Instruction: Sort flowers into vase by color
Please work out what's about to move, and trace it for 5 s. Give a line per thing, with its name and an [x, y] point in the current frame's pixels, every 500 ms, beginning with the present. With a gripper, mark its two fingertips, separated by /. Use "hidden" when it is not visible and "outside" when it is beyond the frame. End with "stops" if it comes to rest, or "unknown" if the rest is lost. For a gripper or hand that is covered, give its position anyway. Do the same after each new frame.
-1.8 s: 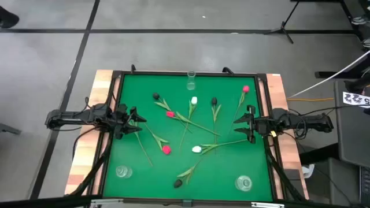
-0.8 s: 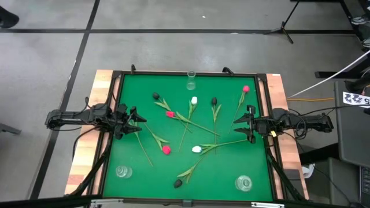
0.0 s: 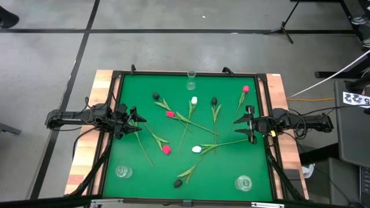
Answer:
robot's left gripper: [146, 122]/[142, 130] [146, 116]/[142, 121] [146, 107]/[144, 110] [145, 104]/[142, 106] [144, 103]/[141, 104] [130, 92]/[122, 94] [139, 88]/[136, 92] [145, 89]/[145, 92] [141, 84]/[141, 87] [142, 87]/[142, 89] [142, 87]/[142, 89]
robot's right gripper: [234, 132]/[233, 124] [232, 117]/[233, 111] [234, 110]/[235, 105] [234, 108]/[236, 103] [234, 108]/[236, 102] [245, 100]/[246, 94] [268, 83]/[272, 75] [251, 85]/[258, 82] [242, 102]/[248, 99] [244, 105]/[250, 104] [237, 108]/[246, 106]

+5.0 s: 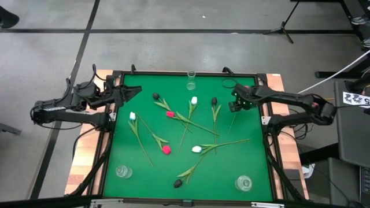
pink tulip: [239, 106] [238, 107] [237, 106] [232, 104] [224, 85] [214, 55] [201, 50] [195, 55] [193, 58] [191, 61] [190, 63]
robot's right gripper: [237, 108]/[246, 106] [234, 108]/[244, 107] [233, 108]/[239, 108] [235, 108]/[236, 108] [229, 93]/[229, 93] [211, 56]/[211, 56] [197, 53]/[197, 53] [193, 57]/[193, 57] [192, 61]/[192, 61] [189, 63]/[189, 63] [190, 64]/[191, 63]

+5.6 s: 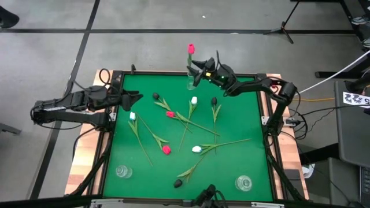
pink tulip: [191, 122] [191, 122] [191, 122] [191, 122] [191, 122] [191, 122] [190, 120] [188, 116] [192, 78] [196, 47] [198, 49]
robot's right gripper: [188, 66]/[192, 61] [197, 86]/[198, 78] [213, 121]/[212, 112] [197, 122]/[198, 113] [189, 122]/[190, 114] [191, 128]/[193, 121] [193, 125]/[193, 125] [190, 116]/[190, 115] [187, 65]/[187, 65] [194, 45]/[194, 45] [197, 51]/[197, 51]

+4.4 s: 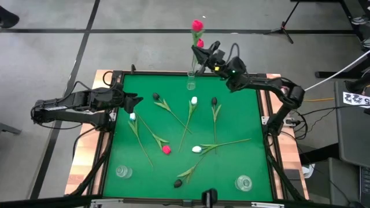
pink tulip: [195, 47] [198, 49] [199, 52] [196, 55] [194, 58] [192, 61] [188, 65] [186, 67] stops
robot's left gripper: [138, 95]/[143, 98] [137, 95]/[142, 98] [136, 95]/[142, 98] [136, 94]/[142, 97] [136, 94]/[142, 97] [136, 93]/[142, 97] [137, 93]/[142, 99] [142, 98]/[147, 105] [150, 113]/[150, 123] [153, 120]/[150, 129] [152, 127]/[148, 136]
robot's right gripper: [192, 46]/[192, 46] [196, 51]/[196, 51] [196, 53]/[196, 53] [195, 56]/[195, 56] [191, 59]/[191, 59] [189, 62]/[191, 59] [189, 62]/[191, 58] [188, 63]/[191, 59] [188, 65]/[189, 61] stops

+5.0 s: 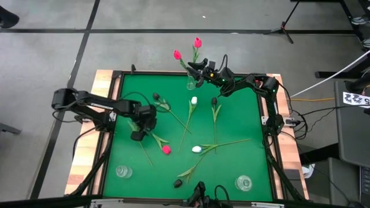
pink tulip: [154, 135] [156, 132] [157, 129] [160, 124] [173, 107] [173, 73] [175, 66] [179, 65] [182, 65] [187, 64] [191, 68]
white tulip: [139, 138] [137, 147] [135, 156] stops
robot's left gripper: [152, 127]/[148, 136] [152, 128]/[151, 131] [152, 128]/[152, 129] [156, 124]/[156, 125] [170, 110]/[170, 110] [173, 74]/[173, 75] [175, 70]/[176, 71] [178, 69]/[179, 69] [184, 73]/[184, 73] [190, 71]/[190, 72] [192, 75]/[192, 76]
robot's right gripper: [187, 67]/[188, 63] [187, 67]/[188, 63] [187, 68]/[188, 63] [189, 65]/[190, 60] [196, 60]/[197, 54] [203, 61]/[204, 54] [190, 75]/[192, 68] [186, 81]/[188, 74] [186, 80]/[188, 73] [186, 81]/[188, 73] [187, 81]/[187, 78]

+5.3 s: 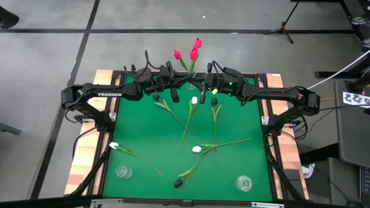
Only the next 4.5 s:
pink tulip: [191, 70] [194, 64] [196, 58] [194, 59] [202, 56] [206, 56] [201, 59] [197, 61] [196, 67] [197, 73]
robot's left gripper: [192, 76]/[192, 77] [190, 80]/[190, 84] [178, 74]/[180, 82] [178, 72]/[180, 81] [177, 74]/[179, 83] [177, 74]/[179, 83] [177, 74]/[179, 83] [177, 74]/[179, 83] [177, 74]/[179, 83] [175, 80]/[177, 88]
robot's right gripper: [187, 80]/[187, 79] [187, 80]/[187, 79] [192, 67]/[192, 67] [188, 63]/[188, 63] [202, 61]/[202, 60] [198, 63]/[198, 63] [195, 66]/[195, 65] [192, 68]/[193, 68] [191, 71]/[194, 66] [192, 71]/[195, 65]

